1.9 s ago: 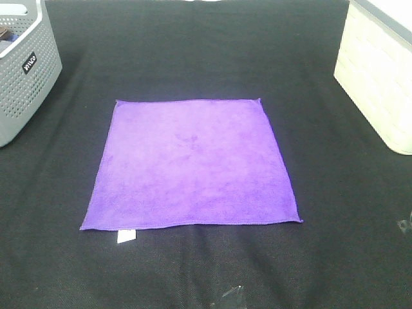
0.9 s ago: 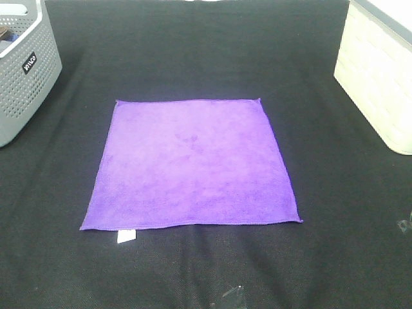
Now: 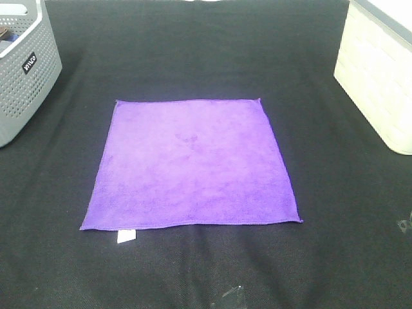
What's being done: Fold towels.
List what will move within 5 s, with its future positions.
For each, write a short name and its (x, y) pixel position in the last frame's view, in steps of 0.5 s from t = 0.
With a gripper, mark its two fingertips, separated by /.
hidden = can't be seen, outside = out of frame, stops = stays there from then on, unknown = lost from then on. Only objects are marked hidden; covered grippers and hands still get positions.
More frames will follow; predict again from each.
left gripper: outside outside outside outside outside outside (47, 146)/(9, 168) (75, 170)/(30, 192) (87, 184)/(43, 206) (92, 186)/(51, 210) (111, 193)/(72, 213)
right gripper: outside outside outside outside outside outside (312, 135)/(357, 159) (301, 161)/(342, 184) (296, 183)/(334, 205) (292, 186)/(329, 209) (287, 180)/(322, 204)

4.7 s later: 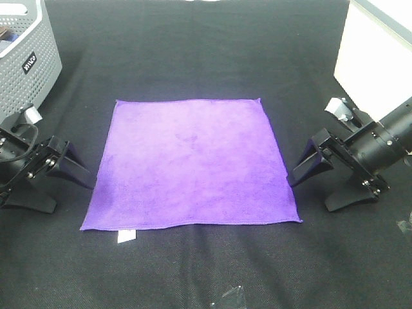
purple towel: (192, 164) (192, 164) (193, 164) (193, 164) (191, 176) (191, 160) (189, 144) (188, 135) (187, 133) (191, 136) (190, 139)
left gripper: (94, 187)/(54, 211) (115, 197)/(80, 215) (122, 209)/(104, 218) (128, 220)/(123, 223) (102, 229)/(97, 234) (105, 186)/(100, 190) (128, 131)/(124, 134) (123, 115)/(119, 118) (122, 112)/(118, 115) (131, 121)/(127, 124) (142, 105)/(119, 114)
right gripper: (290, 184)/(328, 209) (285, 182)/(317, 203) (278, 192)/(295, 204) (273, 202)/(277, 207) (287, 217)/(293, 221) (284, 164)/(290, 167) (270, 116)/(274, 120) (266, 109)/(270, 112) (264, 111)/(268, 114) (263, 107)/(267, 110) (255, 107)/(284, 116)

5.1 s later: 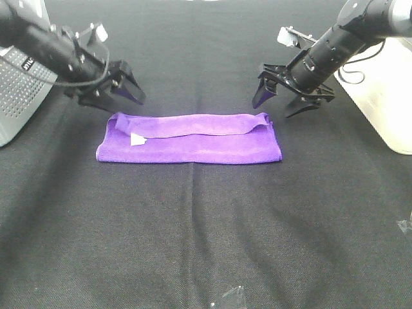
purple towel: (190, 139) (190, 139) (190, 139) (190, 139) (196, 140) (198, 140) (168, 136) (180, 135) (191, 135) (197, 138) (201, 139)
left gripper: (144, 102)/(118, 113) (134, 114)/(107, 124) (125, 126)/(96, 136) (130, 131)/(101, 141) (144, 140)/(132, 145) (144, 146)/(139, 149) (111, 127)/(107, 130) (149, 117)/(144, 120) (186, 115)/(177, 117) (221, 124)/(201, 123) (239, 121)/(216, 122)
right gripper: (254, 107)/(286, 117) (263, 104)/(298, 113) (273, 102)/(309, 109) (276, 101)/(313, 108) (276, 101)/(313, 108) (276, 101)/(313, 108) (277, 100)/(314, 107) (283, 96)/(321, 101) (288, 88)/(327, 92) (292, 76)/(331, 80) (294, 68)/(334, 72)

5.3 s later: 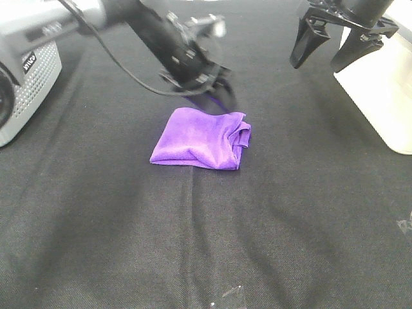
left gripper: (234, 108)/(217, 114) (142, 64)/(113, 63) (132, 53)/(102, 54) (132, 54)/(102, 54) (131, 54)/(102, 53) (131, 54)/(101, 53) outside outside outside outside outside
right gripper: (294, 67)/(335, 71) (232, 86)/(263, 87) (213, 127)/(217, 130) (224, 144)/(228, 147) (237, 142)/(241, 145) (246, 109)/(250, 112) (325, 53)/(330, 56) outside outside outside outside

